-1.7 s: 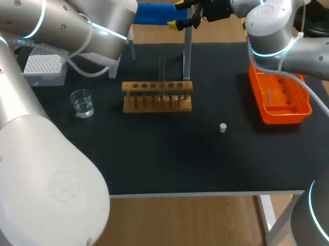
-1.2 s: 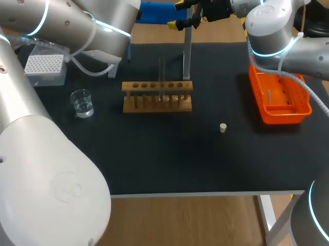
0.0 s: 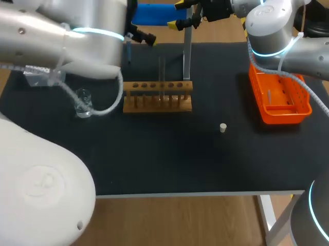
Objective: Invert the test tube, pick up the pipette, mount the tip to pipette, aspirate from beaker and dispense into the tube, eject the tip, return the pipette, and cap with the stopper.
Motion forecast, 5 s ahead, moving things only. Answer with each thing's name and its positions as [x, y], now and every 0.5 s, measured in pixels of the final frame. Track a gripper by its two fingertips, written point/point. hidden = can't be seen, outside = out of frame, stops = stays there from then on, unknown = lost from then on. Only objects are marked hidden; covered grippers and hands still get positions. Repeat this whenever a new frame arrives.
robot's left gripper: [137, 28]/[156, 39] [139, 45]/[150, 62] [147, 49]/[154, 66] [156, 53]/[162, 70] [164, 58]/[168, 75] [167, 61]/[172, 78] [170, 62]/[175, 79] [170, 64]/[175, 80] stops

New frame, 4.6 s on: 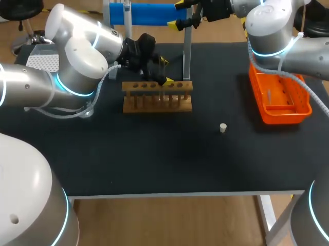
robot's right gripper: [167, 25]/[173, 8] [174, 27]/[180, 9] [216, 59]/[224, 41] [245, 101]/[253, 82] [249, 106]/[257, 86] [245, 125]/[255, 106] [236, 140]/[247, 121] [232, 140]/[240, 127] [226, 138]/[235, 127] [223, 137]/[232, 126] [221, 135]/[227, 126]

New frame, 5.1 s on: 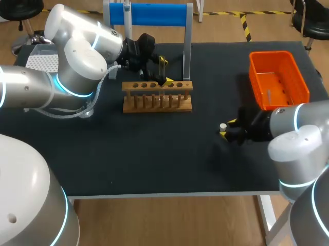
small white stopper: [223, 128] [223, 128] [223, 128] [223, 128] [223, 128] [222, 127] [222, 127] [217, 120] [210, 93] [209, 81] [213, 78]
robot's right gripper: [220, 135]/[227, 126] [220, 133]/[226, 125] [217, 132]/[224, 124] [217, 131]/[223, 124] [217, 130]/[223, 124] [218, 130]/[222, 125] [219, 129]/[221, 126] [214, 122]/[216, 118] [206, 94]/[208, 90] [208, 82]/[209, 78] [210, 81]/[211, 77]

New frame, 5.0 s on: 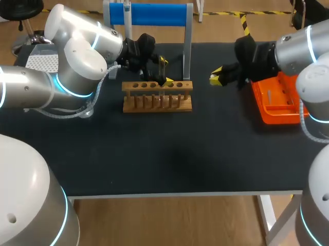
small white stopper: [213, 78] [200, 68] [179, 54] [168, 49] [163, 50] [163, 54] stops
robot's right gripper: [210, 81]/[211, 77] [197, 70]/[198, 67] [176, 56]/[177, 52] [165, 51]/[166, 47] [161, 52]/[161, 49] [160, 56]/[160, 53] stops

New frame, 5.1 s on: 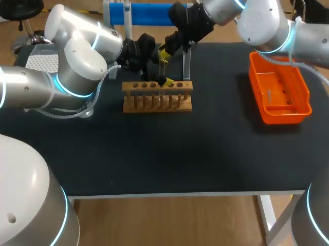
robot's right gripper: [159, 56]/[159, 53] [159, 58]/[159, 54] [159, 57]/[159, 54] [159, 56]/[159, 53] [158, 56]/[159, 53] [159, 60]/[159, 57] [161, 65]/[161, 56] [164, 68]/[165, 50] [167, 60]/[167, 54] [165, 54]/[165, 54] [163, 50]/[163, 50]

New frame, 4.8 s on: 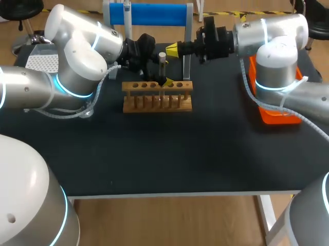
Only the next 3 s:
robot's right gripper: [164, 51]/[164, 51] [160, 49]/[160, 49] [158, 51]/[158, 50] [159, 54]/[159, 54] [159, 53]/[159, 53] [168, 39]/[168, 36] [188, 55]/[190, 38]

